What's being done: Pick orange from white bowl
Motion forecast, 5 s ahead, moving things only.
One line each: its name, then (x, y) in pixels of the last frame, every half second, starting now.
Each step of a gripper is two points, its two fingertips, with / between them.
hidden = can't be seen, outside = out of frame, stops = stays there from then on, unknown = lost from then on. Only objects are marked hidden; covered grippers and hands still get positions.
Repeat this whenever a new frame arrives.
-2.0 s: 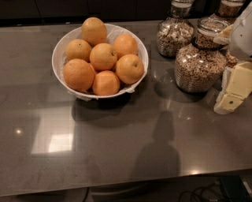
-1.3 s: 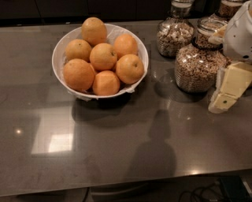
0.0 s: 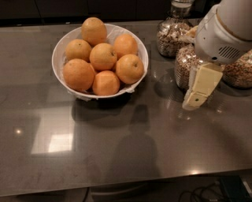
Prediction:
robot gripper with cream fingers: (187, 108)/(180, 39) (175, 105)/(173, 37) (167, 104)/(168, 37) (162, 103)/(166, 38) (159, 104)/(164, 39) (142, 98)/(150, 36) (136, 96)/(145, 35) (134, 92)/(145, 32) (132, 90)/(145, 31) (131, 84)/(141, 39) (129, 79)/(136, 46)

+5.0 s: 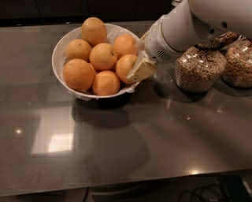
orange: (130, 69) (130, 69) (130, 69) (130, 69) (130, 69) (130, 69) (130, 69) (130, 69) (130, 69) (130, 68) (133, 63)
robot gripper with cream fingers: (129, 79)/(136, 46) (124, 82)/(130, 48) (120, 86)/(126, 49) (120, 86)/(127, 51) (121, 85)/(128, 52) (122, 85)/(129, 54) (122, 84)/(129, 56) (122, 84)/(129, 56) (122, 84)/(129, 56) (122, 84)/(129, 55) (125, 79)/(133, 49)

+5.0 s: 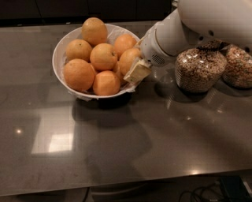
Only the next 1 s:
orange: (133, 63) (138, 56) (142, 50)
robot gripper with cream fingers: (125, 79)/(133, 49) (130, 73)/(138, 42) (135, 67)/(141, 35)

